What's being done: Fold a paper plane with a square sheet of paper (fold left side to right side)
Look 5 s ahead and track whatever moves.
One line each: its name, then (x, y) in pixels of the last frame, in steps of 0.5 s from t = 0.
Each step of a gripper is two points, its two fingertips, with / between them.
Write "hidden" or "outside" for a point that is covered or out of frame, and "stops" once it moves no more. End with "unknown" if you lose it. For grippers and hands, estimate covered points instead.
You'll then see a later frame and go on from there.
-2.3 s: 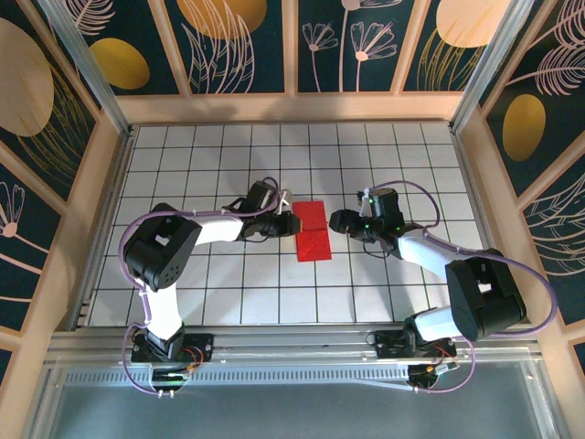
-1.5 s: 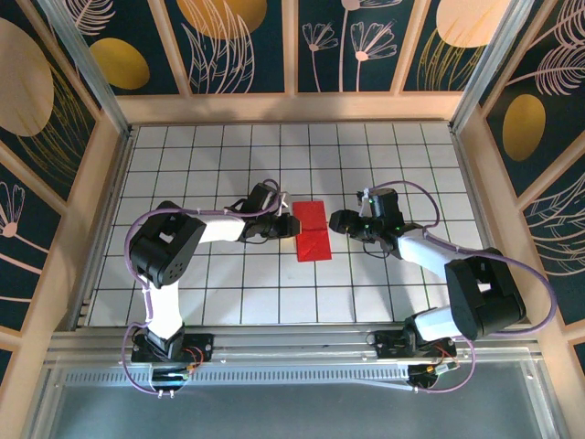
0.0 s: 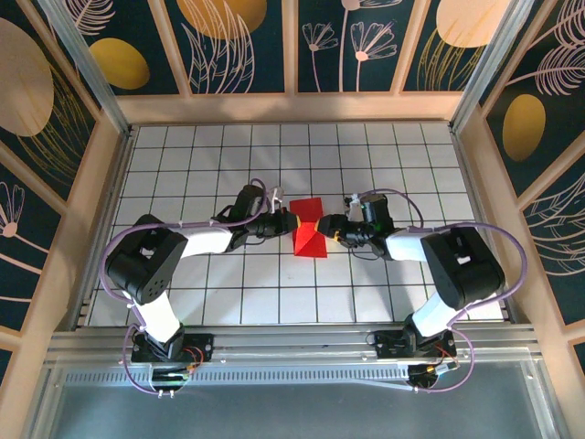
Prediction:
red paper sheet: (308, 228) (310, 222) (312, 217) (312, 199) (311, 173) (309, 181) (307, 189) (305, 197) (287, 233) (292, 240) (297, 238)
robot's left gripper: (299, 223)/(299, 223) (298, 223)/(298, 223) (287, 222)/(294, 220) (258, 192)/(279, 185) (299, 191)/(305, 188) (305, 189)/(306, 188) (301, 186)/(301, 186) (296, 218)/(296, 218) (279, 246)/(279, 246) (294, 254)/(303, 255) (308, 232)/(325, 229)
robot's right gripper: (316, 227)/(326, 233) (310, 225)/(317, 229) (314, 223)/(314, 224) (326, 185)/(326, 185) (318, 178)/(318, 178) (317, 178)/(318, 178) (330, 179)/(338, 177) (366, 198)/(393, 203) (385, 207)/(413, 215) (379, 208)/(407, 215) (366, 213)/(388, 219)

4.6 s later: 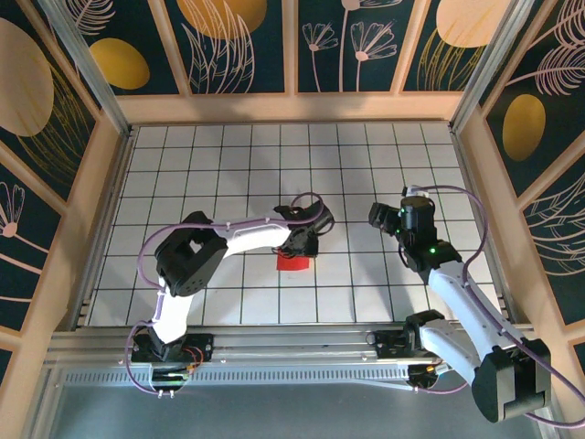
robot's left gripper: (296, 250)/(309, 251) (302, 224)/(319, 221) (265, 216)/(282, 209) (262, 218)/(279, 212) (273, 234)/(282, 232) (279, 244)/(285, 242) (280, 247)/(286, 245) (283, 249)/(290, 248) (287, 247)/(287, 247) (291, 241)/(291, 241) (291, 241)/(291, 241)
robot's right gripper: (378, 208)/(406, 215) (361, 216)/(378, 221) (320, 237)/(321, 238) (312, 237)/(312, 237) (313, 239)/(313, 239) (313, 239)/(313, 239) (313, 240)/(313, 240) (313, 239)/(313, 240) (312, 238)/(315, 239) (301, 250)/(318, 243) (291, 274)/(309, 257)

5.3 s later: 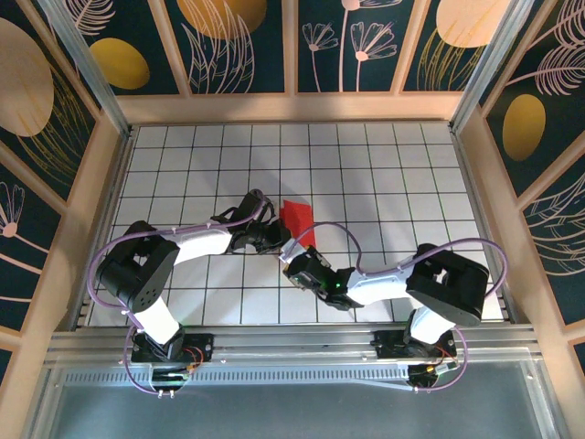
robot's left gripper: (291, 241)/(291, 241) (289, 243)/(292, 241) (267, 223)/(276, 219) (287, 214)/(289, 213) (288, 235)/(288, 235) stops
robot's right gripper: (291, 264)/(304, 252) (296, 257)/(296, 257) (296, 254)/(296, 254) (293, 262)/(294, 261) (294, 263)/(294, 263) (298, 258)/(299, 258) (302, 252)/(302, 252) (304, 252)/(304, 252) stops

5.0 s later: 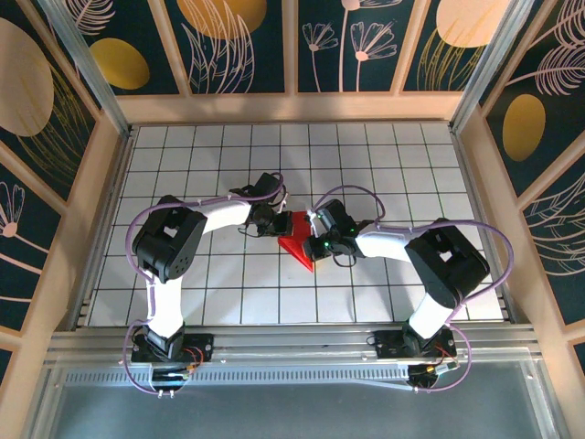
robot's left gripper: (289, 234)/(289, 234) (289, 234)/(289, 234) (289, 234)/(289, 234) (289, 234)/(289, 234) (288, 233)/(289, 233) (280, 214)/(280, 214) (294, 241)/(294, 241) (295, 248)/(296, 248) (293, 248)/(293, 248) stops

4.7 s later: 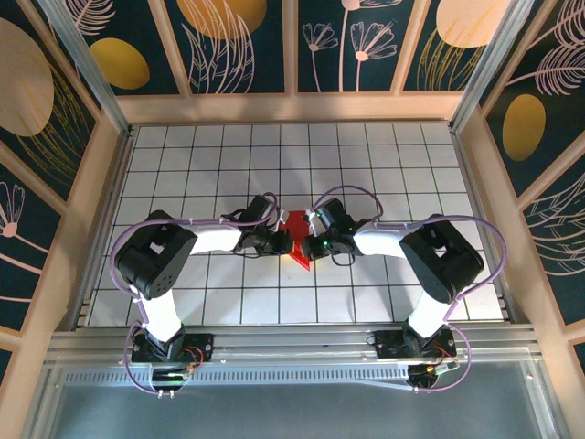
robot's right gripper: (304, 251)/(304, 251) (301, 251)/(306, 250) (310, 247)/(312, 247) (305, 263)/(305, 263) stops

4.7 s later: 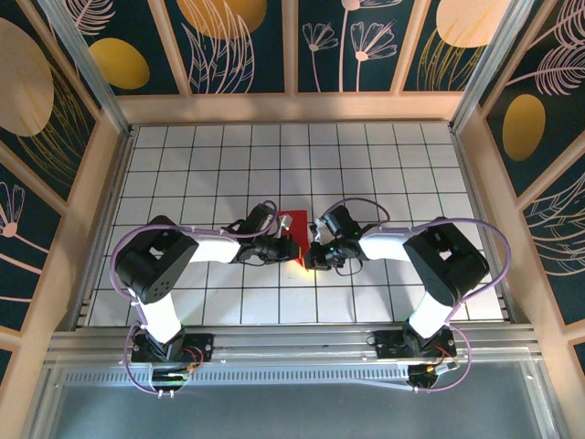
robot's left gripper: (299, 255)/(300, 255) (297, 255)/(297, 255) (295, 254)/(295, 254) (288, 249)/(288, 249) (274, 242)/(274, 242) (258, 232)/(258, 232) (283, 242)/(283, 242) stops
robot's right gripper: (305, 267)/(306, 267) (305, 267)/(305, 267) (304, 266)/(305, 266) (303, 265)/(303, 265) (302, 265)/(302, 265) (301, 264)/(302, 264) (301, 265)/(301, 265) (301, 264)/(301, 264) (293, 261)/(293, 261) (292, 259)/(292, 259) (305, 268)/(305, 269)

